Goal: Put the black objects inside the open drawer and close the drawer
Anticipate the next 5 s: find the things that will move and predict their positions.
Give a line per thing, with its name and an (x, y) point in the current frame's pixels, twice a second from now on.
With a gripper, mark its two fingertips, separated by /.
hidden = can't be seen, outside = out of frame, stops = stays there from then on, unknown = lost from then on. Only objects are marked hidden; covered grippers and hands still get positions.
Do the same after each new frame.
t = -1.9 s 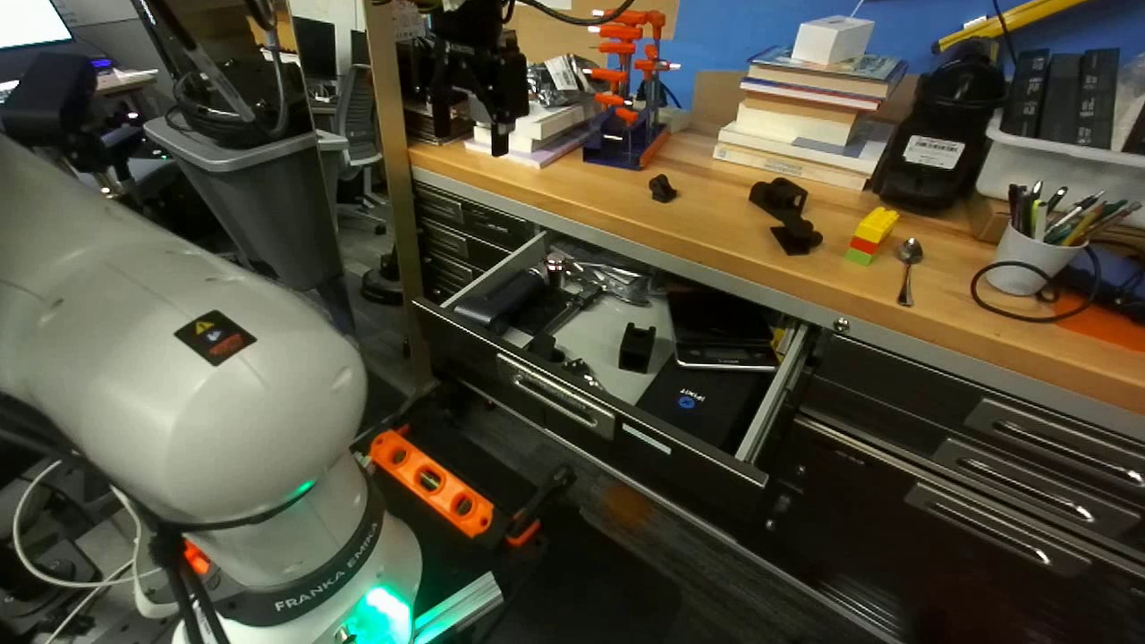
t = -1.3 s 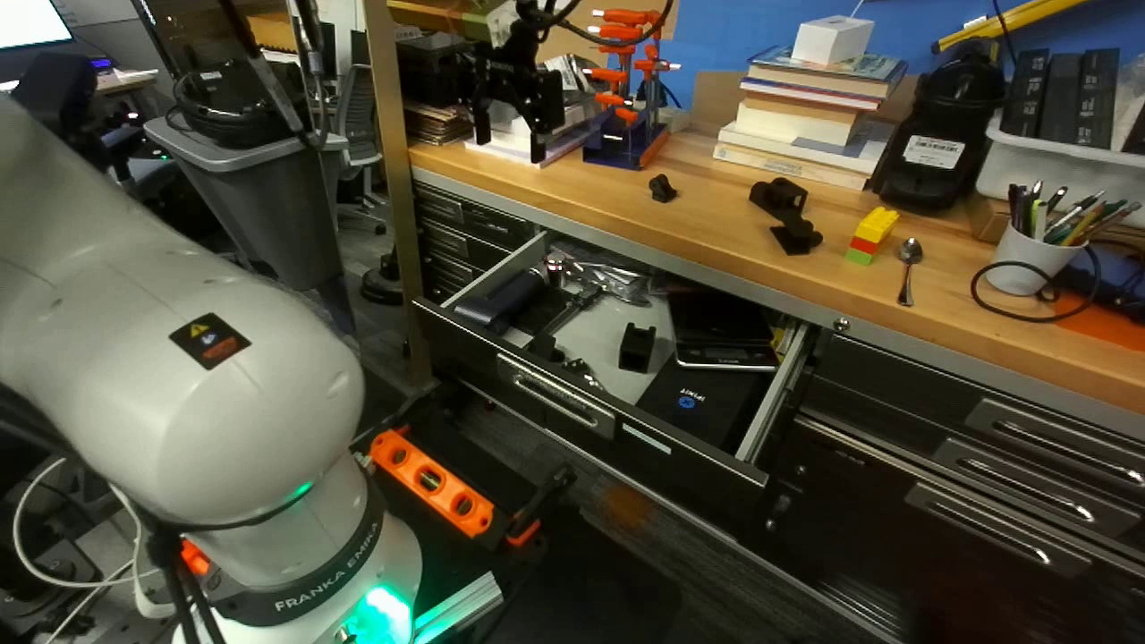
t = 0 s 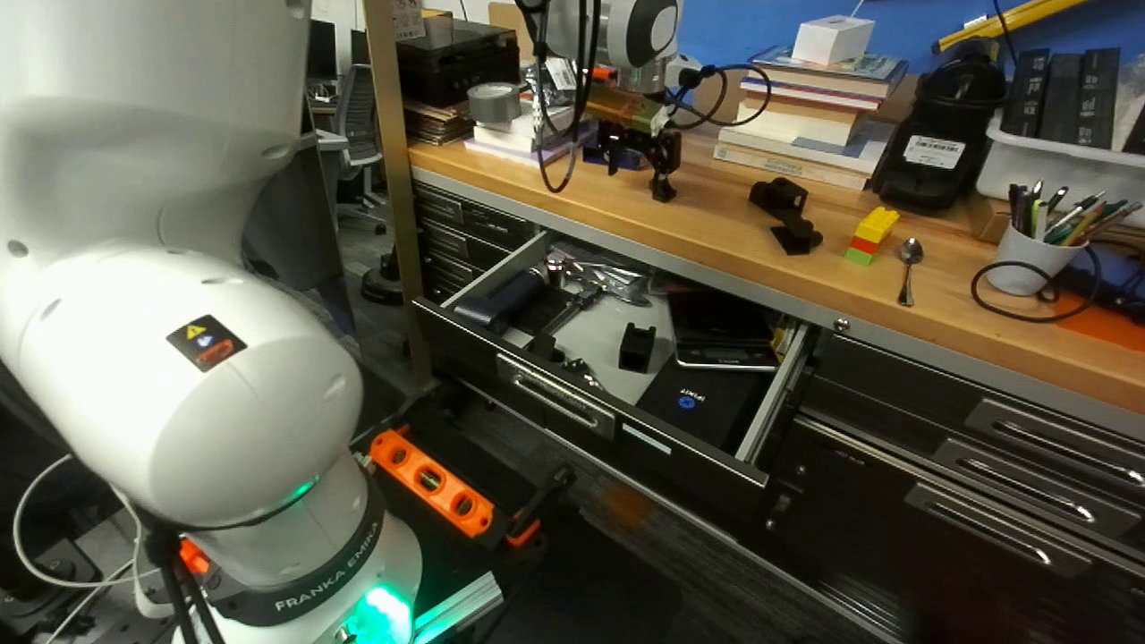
small black clip: (662, 188) (662, 188) (662, 188) (662, 188) (664, 187) (657, 192) (631, 209) (604, 226) (582, 246) (565, 270) (548, 294)
gripper: (656, 189)/(614, 175) (678, 186)/(635, 173) (674, 193)/(632, 181) (683, 195)/(641, 182) (681, 199)/(651, 189) (677, 198)/(664, 193) (676, 199)/(662, 194) (635, 218)/(621, 211) (579, 273)/(568, 263) (548, 296)/(537, 286) (557, 307)/(532, 282)

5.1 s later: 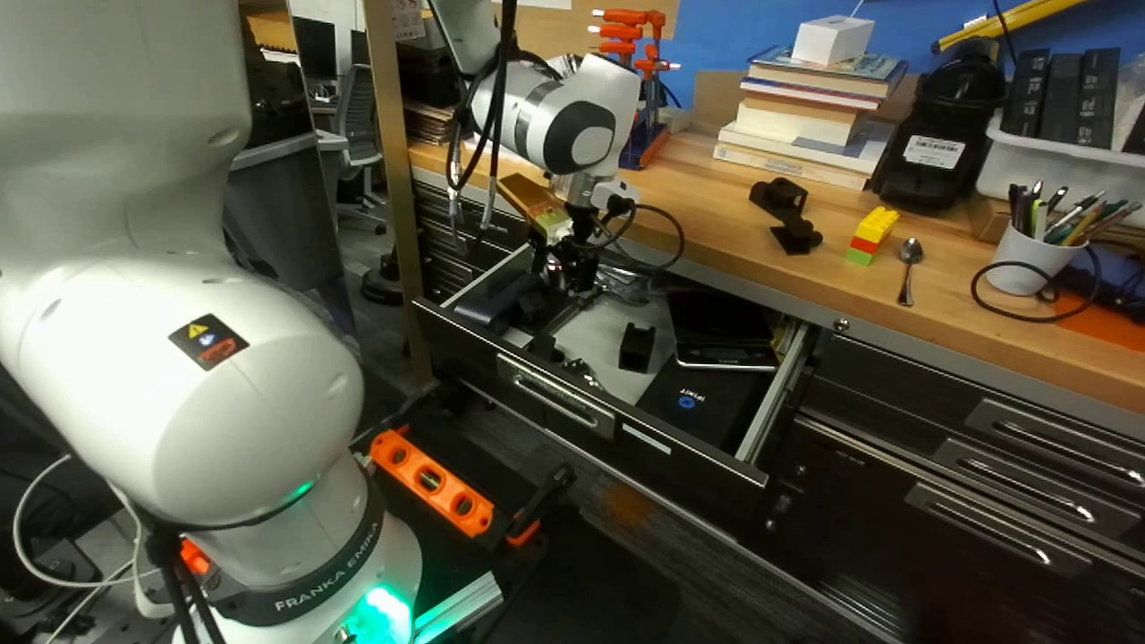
chunky black plastic mount: (778, 197) (778, 197) (778, 197) (778, 197) (778, 197) (778, 197) (776, 197) (773, 199) (766, 201) (758, 202) (755, 201)
gripper: (566, 304)/(537, 275) (624, 227)/(590, 201) (689, 141)/(650, 121) (729, 151)/(692, 133) (788, 165)/(749, 150) (812, 183)/(774, 168) (825, 195)/(786, 180) (812, 212)/(776, 196) (793, 215)/(758, 199) (784, 218)/(749, 202) (779, 216)/(741, 201)

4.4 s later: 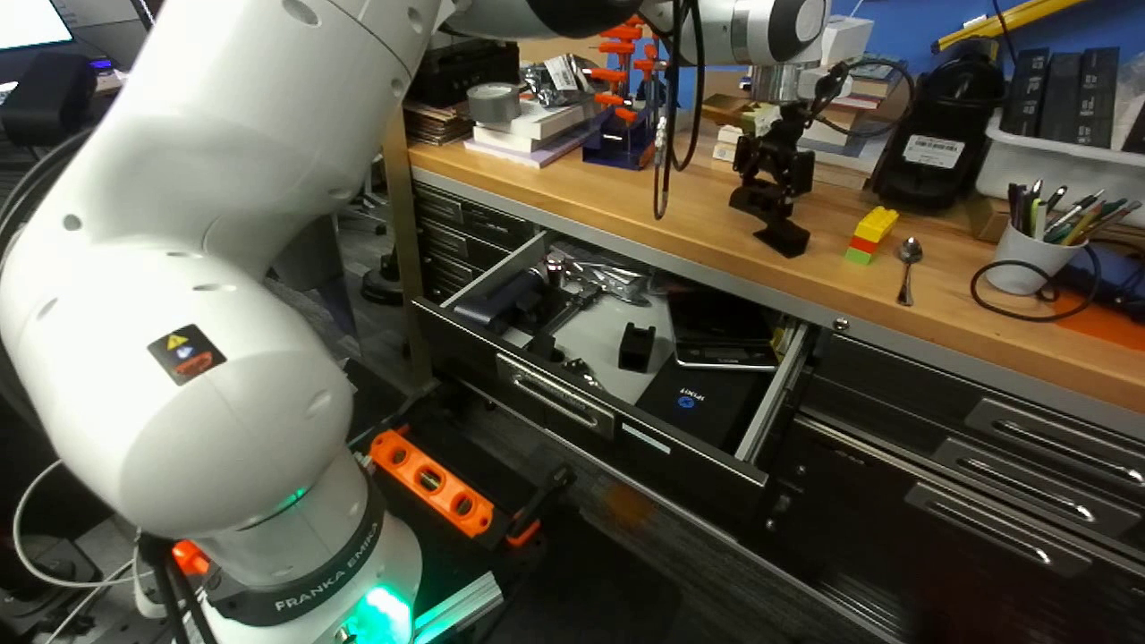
chunky black plastic mount: (759, 202) (756, 202) (751, 197) (748, 195) (722, 194) (676, 199) (607, 236) (564, 279) (568, 292) (592, 294) (612, 302)
gripper: (785, 217)/(749, 202) (780, 217)/(743, 202) (775, 211)/(740, 199) (772, 208)/(744, 198) (753, 214)/(725, 203) (703, 211)/(675, 197) (618, 251)/(594, 233) (573, 306)/(551, 287) (568, 311)/(549, 293) (599, 304)/(579, 287) (632, 315)/(612, 299)

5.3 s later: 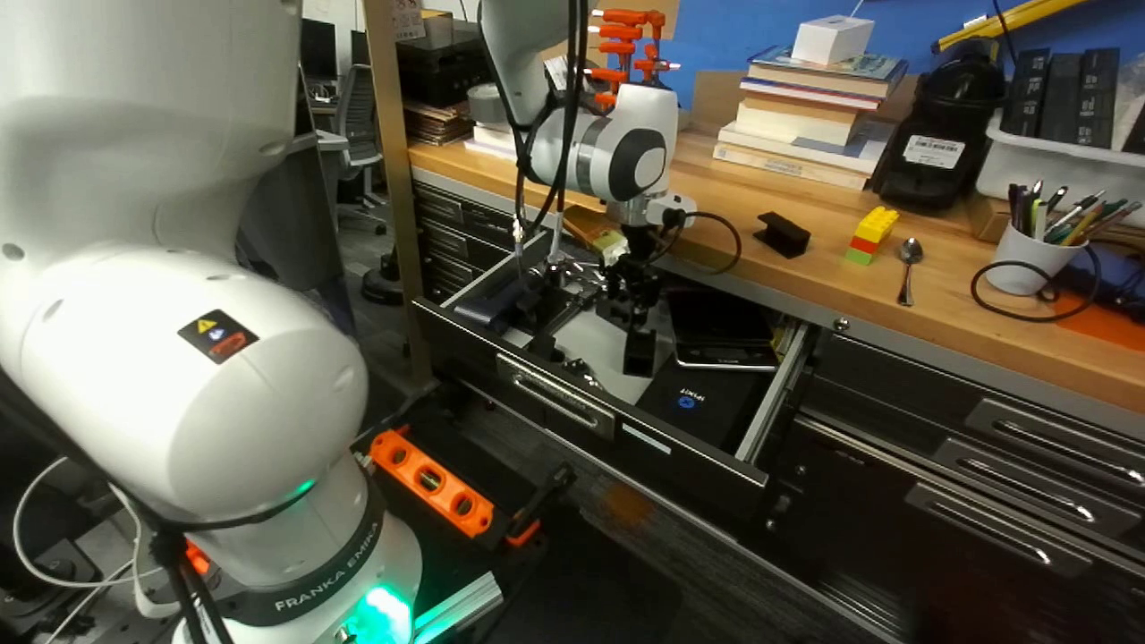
gripper: (634, 322)/(613, 304) (639, 321)/(611, 296) (646, 268)/(616, 245) (677, 197)/(641, 177) (747, 187)/(709, 169) (787, 227)/(752, 207) (811, 232)/(775, 213) (818, 226)/(782, 207) (819, 230)/(779, 211) stops

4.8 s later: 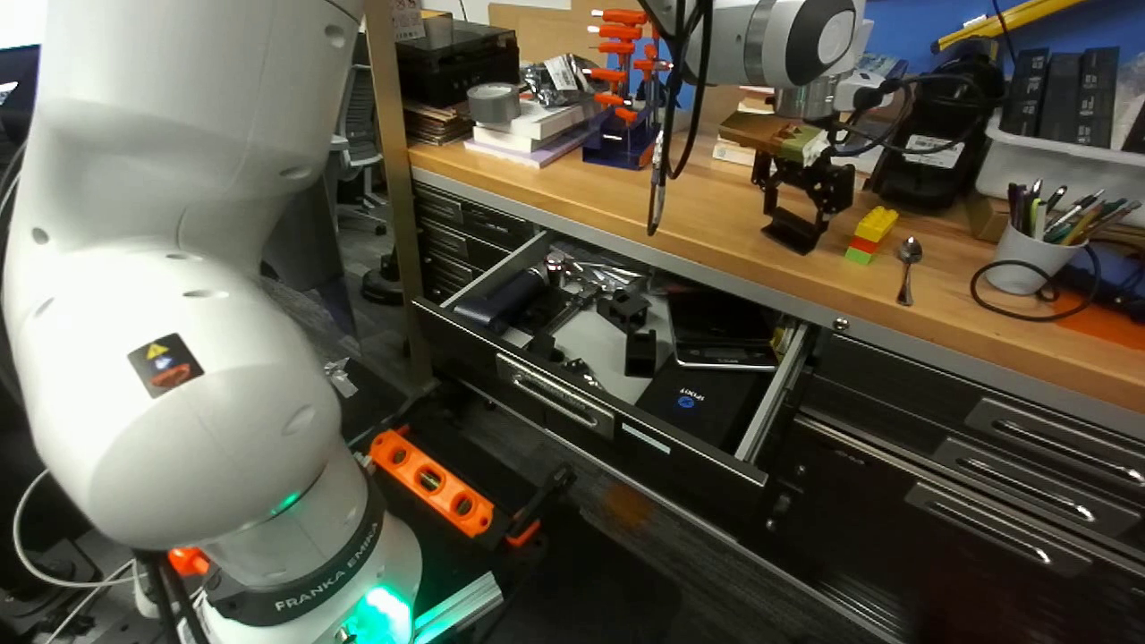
black U-shaped bracket: (791, 229) (796, 223) (803, 221) (797, 217) (775, 212) (735, 214) (658, 230) (581, 245) (547, 263) (571, 296) (583, 310)
gripper: (820, 232)/(772, 214) (825, 236)/(777, 218) (823, 241)/(775, 223) (818, 241)/(783, 228) (808, 241)/(785, 232) (749, 227)/(727, 218) (640, 228)/(620, 215) (544, 270)/(528, 254) (550, 289)/(538, 272) (571, 307)/(562, 289) (584, 321)/(572, 297)

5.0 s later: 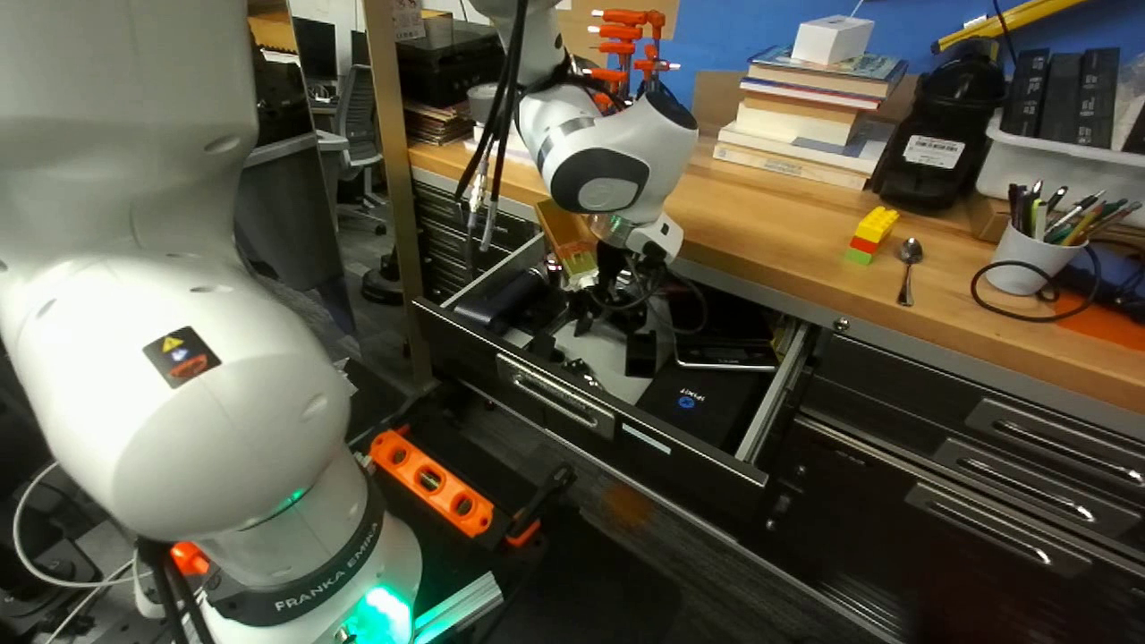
black U-shaped bracket: (583, 310) (582, 310) (581, 311) (581, 311) (581, 311) (581, 311) (581, 311) (590, 318) (609, 334) stops
gripper: (584, 321)/(572, 297) (598, 326)/(578, 286) (603, 312)/(575, 279) (590, 297)/(557, 275) (581, 306)/(545, 290) (577, 306)/(543, 291) (609, 300)/(576, 287) (620, 314)/(589, 302) (656, 326)/(627, 314) (678, 347)/(654, 333) (652, 363)/(629, 345)

